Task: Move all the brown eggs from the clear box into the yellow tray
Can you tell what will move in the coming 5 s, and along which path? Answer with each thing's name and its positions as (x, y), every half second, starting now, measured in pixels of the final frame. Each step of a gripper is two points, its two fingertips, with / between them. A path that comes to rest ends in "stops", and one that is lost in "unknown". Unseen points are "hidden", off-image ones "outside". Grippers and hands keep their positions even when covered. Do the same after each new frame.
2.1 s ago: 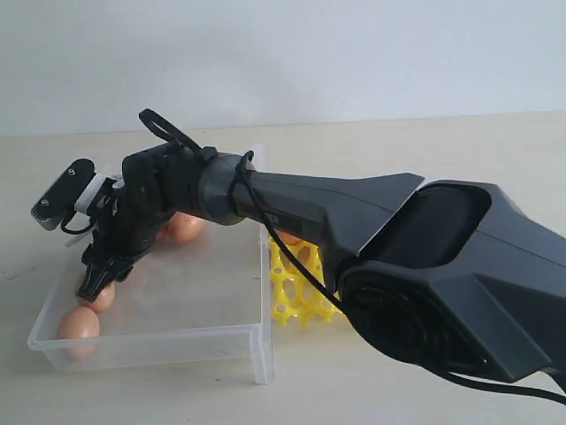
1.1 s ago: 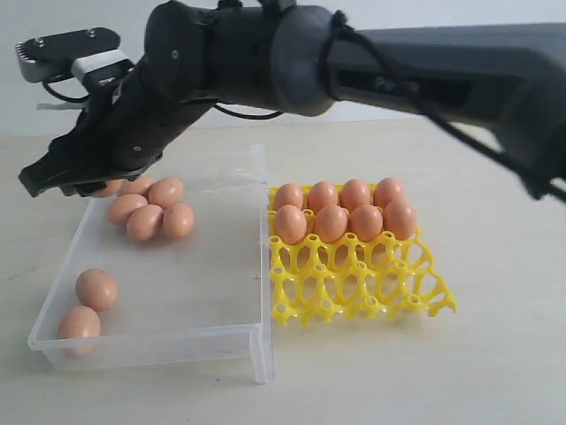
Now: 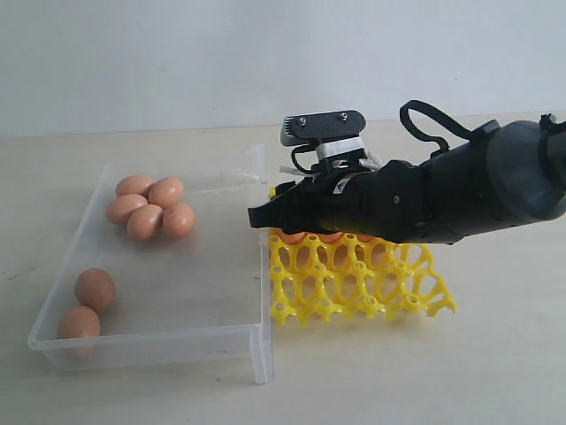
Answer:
brown egg: (95, 289) (95, 289) (95, 289) (95, 289) (95, 289) (95, 289) (95, 289) (95, 289) (95, 287) (97, 279) (100, 271)
robot's right gripper: (273, 207)/(308, 199) (270, 223)/(306, 217) (259, 229)/(295, 222) (264, 231)/(299, 223) (261, 231)/(303, 222) (230, 206)/(272, 193) (106, 252)/(147, 225) (74, 268)/(117, 249) (71, 275)/(117, 257) (76, 294)/(121, 276) (78, 294)/(117, 277)

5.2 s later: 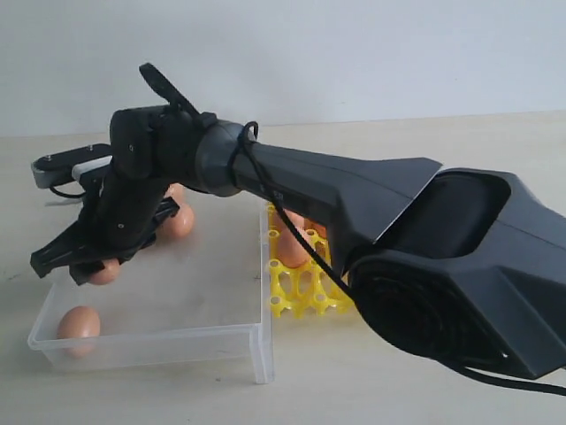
brown egg: (101, 267) (117, 234) hidden hidden hidden hidden hidden (332, 242) stops
robot's right gripper: (77, 280)/(115, 261) (131, 224)/(172, 202) (302, 215)/(339, 205) (319, 239)/(354, 230) (313, 225)/(349, 217) (308, 210)/(344, 204) (307, 226)/(343, 219) (304, 221)/(344, 214) (297, 218)/(338, 211) (169, 236)/(209, 215) (79, 308)/(128, 285)

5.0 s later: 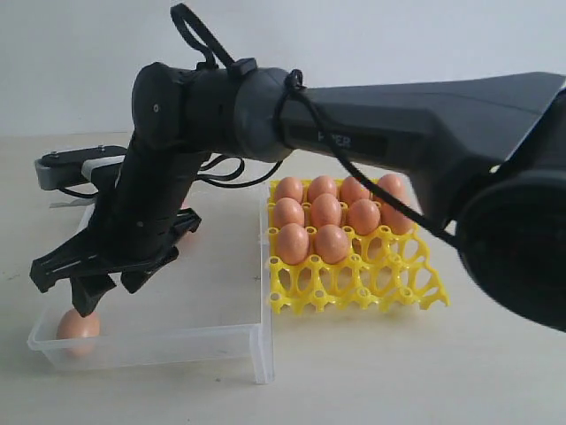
brown egg: (79, 330) (79, 330) (79, 330) (81, 330) (85, 328) (89, 329) hidden hidden hidden hidden (371, 239)
robot's right gripper: (79, 308)/(128, 285) (49, 323)/(103, 309) (55, 310)/(107, 300) (52, 312)/(104, 304) (56, 319)/(107, 311) (58, 326)/(102, 318) (45, 238)/(91, 224) (223, 152)/(264, 141) (345, 165)/(383, 159) (343, 208)/(379, 201) (343, 213)/(379, 205)

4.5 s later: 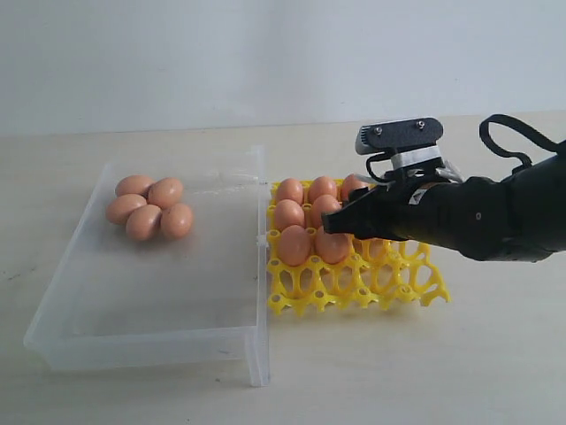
brown egg: (177, 220) (177, 220) (177, 220) (177, 220) (177, 220) (177, 220) (176, 222) (175, 224) (178, 224) (173, 178) hidden
robot's right gripper: (343, 208)/(379, 201) (343, 213)/(379, 205) (341, 212)/(381, 204) (327, 205)/(348, 200) (188, 165)/(214, 157) (158, 188)/(200, 189) (157, 206)/(198, 210) (155, 210)/(196, 215) (161, 220)/(195, 224) (159, 170)/(195, 169) (189, 137)/(229, 130)

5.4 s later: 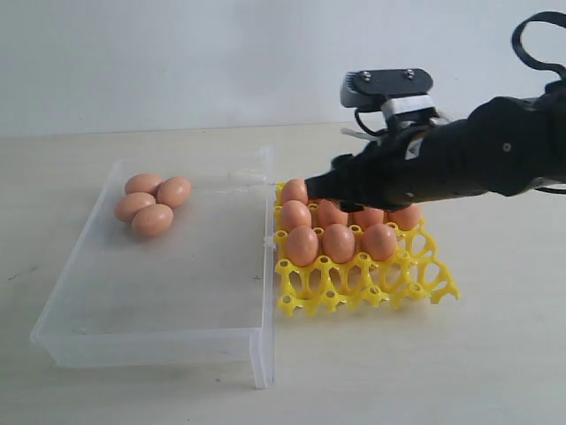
robot's right gripper: (323, 190)/(361, 184) (386, 193)/(425, 188) (394, 213)/(432, 209) (392, 231)/(429, 227) (393, 230)/(430, 223) (393, 229)/(431, 223) (392, 224)/(434, 218) (291, 180)/(329, 170) (152, 193)/(192, 190) (132, 211)/(171, 220) (130, 213)/(167, 225)

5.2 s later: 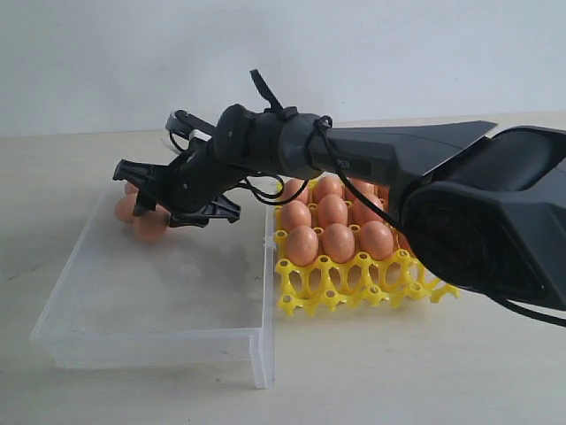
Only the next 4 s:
brown egg: (151, 224) (154, 226) (146, 182) hidden hidden hidden hidden hidden (307, 287)
robot's right gripper: (137, 208)/(172, 221) (139, 217)/(172, 227) (127, 175)/(165, 177) (176, 153)/(216, 147) (298, 204)/(336, 195) (282, 255)/(318, 242) (283, 266)/(319, 253) stops

